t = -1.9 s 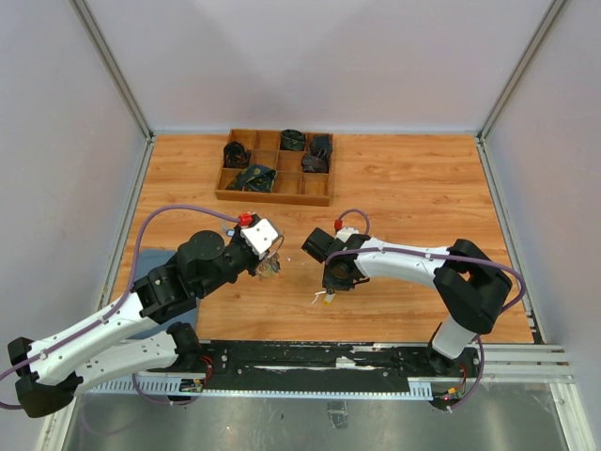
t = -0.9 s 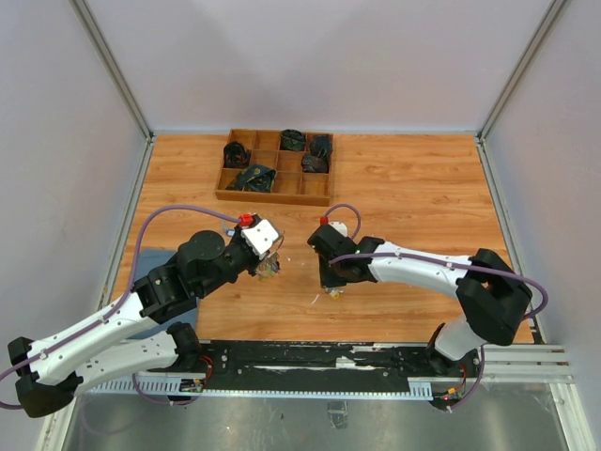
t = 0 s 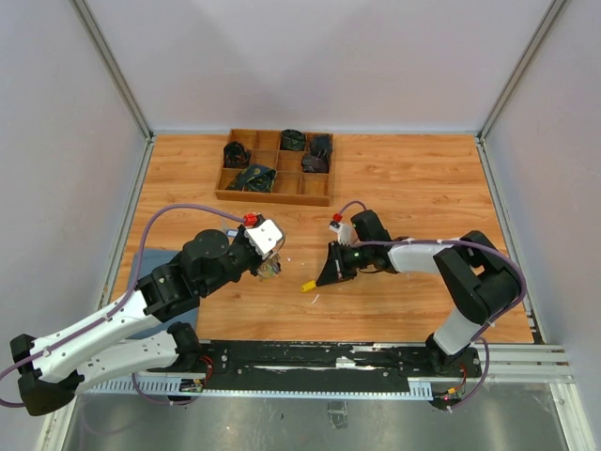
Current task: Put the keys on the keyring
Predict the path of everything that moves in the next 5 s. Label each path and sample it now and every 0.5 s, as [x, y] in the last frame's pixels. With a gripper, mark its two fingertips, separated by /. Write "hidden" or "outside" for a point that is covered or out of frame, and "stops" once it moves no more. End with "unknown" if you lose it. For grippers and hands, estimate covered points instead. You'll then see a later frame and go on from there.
large keyring with keys: [270, 259] [272, 260] [272, 260] [265, 253] [264, 251] [264, 251] [265, 252] [267, 252] [264, 249] [261, 249] [258, 247]
key with yellow tag: [311, 284] [324, 278] [327, 277] hidden hidden hidden hidden [328, 280] [317, 260] hidden [304, 265]
robot's left gripper: [278, 236]/[279, 237] [280, 237]/[280, 238] [280, 237]/[281, 238] [270, 227]/[270, 227] [267, 226]/[268, 227] [268, 226]/[268, 227] [269, 227]/[269, 227] [272, 228]/[272, 229] [267, 225]/[267, 225] [263, 223]/[264, 224] [261, 221]/[261, 222]
robot's right gripper: [317, 284]/[318, 284] [330, 286]/[332, 285] [344, 273]/[353, 271] [321, 278]/[337, 270] [324, 279]/[334, 274] [332, 278]/[332, 278] [319, 275]/[320, 275] [330, 283]/[330, 283] [315, 254]/[316, 254] [295, 278]/[299, 276] [321, 258]/[339, 253]

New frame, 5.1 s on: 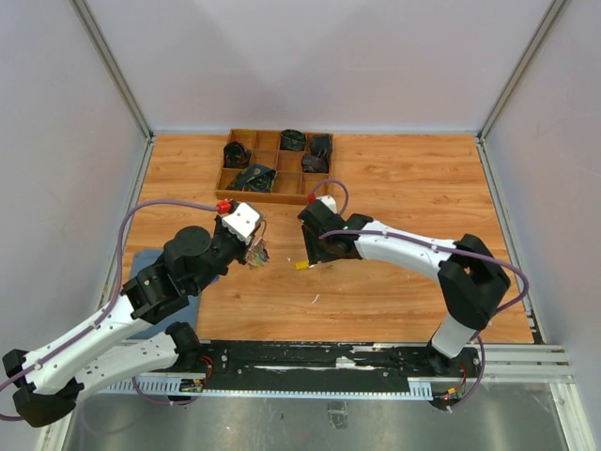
large keyring with keys: [257, 246] [254, 248] [252, 250] [253, 251] [255, 252] [261, 254] [278, 257] stops
key with yellow tag: [304, 265] [303, 266] [302, 267] [302, 267] [310, 268] [327, 266] [339, 248] [347, 263] [358, 276] [357, 264] hidden
robot's left gripper: [258, 221]/[259, 221] [253, 224]/[254, 224] [253, 224]/[254, 225] [254, 225]/[255, 226] [255, 225]/[256, 226] [264, 230]/[265, 231] [285, 234]/[286, 235] stops
robot's right gripper: [313, 258]/[331, 254] [304, 263]/[316, 263] [308, 266]/[314, 266] [310, 267]/[313, 267] [317, 267]/[318, 267] [331, 265]/[331, 264] [344, 245]/[345, 244] [356, 259]/[357, 258] [367, 273]/[368, 272] [353, 271]/[354, 270] [355, 259]/[356, 259]

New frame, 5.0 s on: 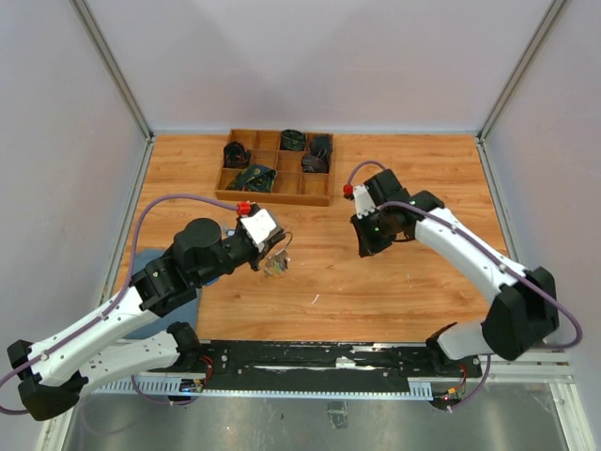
large keyring with keys: [279, 256] [284, 254] [300, 252] [310, 264] [314, 272] hidden hidden hidden hidden hidden hidden
key with yellow tag: hidden [348, 249] [350, 233] [341, 247] [332, 262] [332, 268] stops
robot's left gripper: [284, 232]/[285, 233] [290, 232]/[290, 232] [313, 238]/[313, 239] [322, 254]/[322, 255] [326, 272]/[326, 273] stops
robot's right gripper: [359, 255]/[360, 255] [353, 243]/[353, 242] [350, 224]/[351, 223] [344, 246]/[344, 245] [335, 259]/[335, 258] [334, 267]/[334, 266] [334, 270]/[333, 269] [332, 272]/[332, 271] [330, 268]/[330, 267] [330, 269]/[330, 268] [336, 275]/[335, 274]

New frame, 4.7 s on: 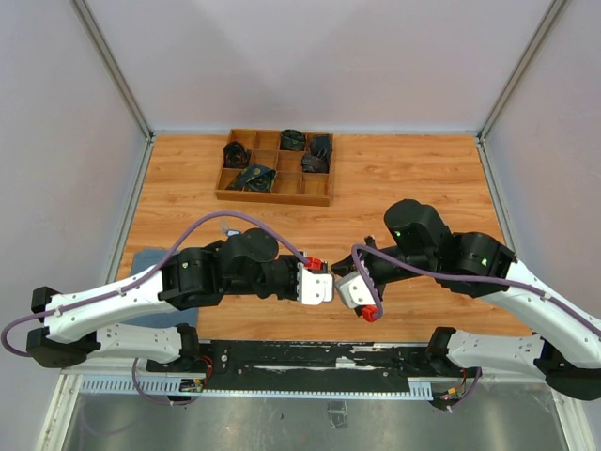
key with yellow tag: [330, 269] [333, 271] [338, 268] hidden [336, 238] [323, 236] [304, 234] [292, 235] [286, 234] stops
robot's left gripper: [325, 274]/[325, 275] [326, 273]/[326, 274] [324, 265]/[324, 266] [302, 235]/[303, 236] [283, 222]/[284, 222] [276, 219]/[277, 220] stops
robot's right gripper: [332, 271]/[331, 270] [337, 274]/[337, 273] [343, 265]/[343, 264] [353, 249]/[353, 248] [345, 241]/[346, 240] [330, 230]/[330, 229] [302, 231]/[302, 230] [293, 232]/[293, 232] [288, 230]/[288, 229] stops

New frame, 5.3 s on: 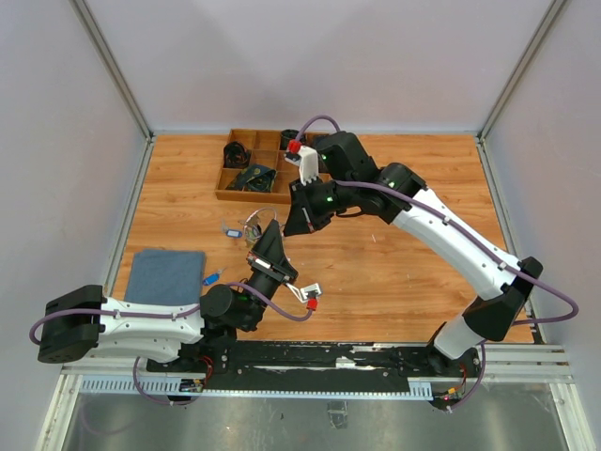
large keyring with keys: [260, 227] [260, 227] [260, 227] [261, 228] [261, 228] [263, 229] [264, 229] [266, 229] [265, 230] [273, 229] [301, 239]
key with yellow tag: [283, 235] [283, 234] [282, 232] [283, 232] [284, 232] [287, 233] [290, 234] [299, 235] [293, 238] [293, 228] [308, 235]
robot's left gripper: [278, 222]/[278, 222] [278, 222]/[278, 222] [277, 222]/[277, 222] [278, 222]/[278, 223] [279, 223]/[279, 224] [280, 224]/[280, 224] [283, 225]/[283, 225] [285, 226]/[285, 226] [282, 225]/[282, 225] [285, 218]/[285, 218] [302, 224]/[303, 225]
robot's right gripper: [285, 232]/[285, 232] [286, 229]/[287, 228] [285, 228]/[286, 227] [288, 227]/[288, 227] [288, 228]/[288, 227] [292, 228]/[293, 228] [295, 229]/[295, 229] [305, 229]/[305, 229] [304, 226]/[306, 225] [326, 207]/[339, 196] [338, 213]/[362, 189]

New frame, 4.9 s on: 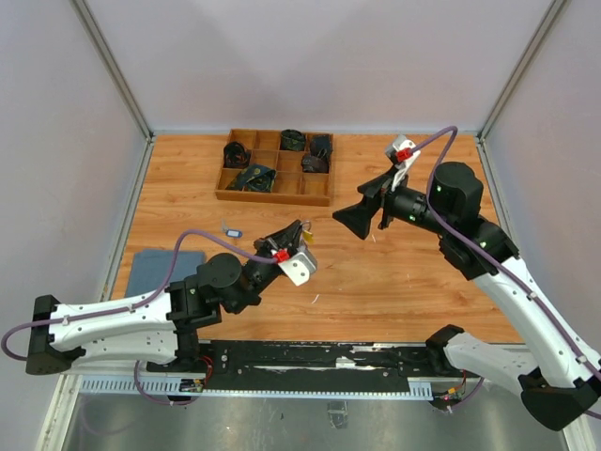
large keyring with keys: [300, 238] [304, 247] [308, 256] [312, 262] [319, 258] [318, 238] [319, 235] [322, 239] [317, 240] [305, 222] [308, 230]
key with yellow tag: [307, 234] [311, 239] [315, 243] [318, 246] [316, 240] [320, 228] [326, 227] [319, 247] [317, 240] [290, 231] [287, 248]
robot's left gripper: [302, 223]/[302, 224] [314, 238]/[315, 239] [317, 238]/[317, 239] [316, 238]/[317, 239] [305, 225]/[320, 246] [301, 224]/[323, 252] [309, 223]/[323, 237] [315, 226]/[316, 226] [311, 224]/[312, 225] [298, 208]/[298, 209] [301, 218]/[302, 219]
robot's right gripper: [334, 213]/[357, 189] [333, 221]/[345, 204] [322, 232]/[328, 223] [316, 236]/[318, 233] [320, 226]/[321, 226] [329, 214]/[330, 213] [330, 212]/[331, 211] [329, 213]/[330, 213] [353, 203]/[369, 196] [364, 207]/[399, 195] [363, 210]/[400, 197]

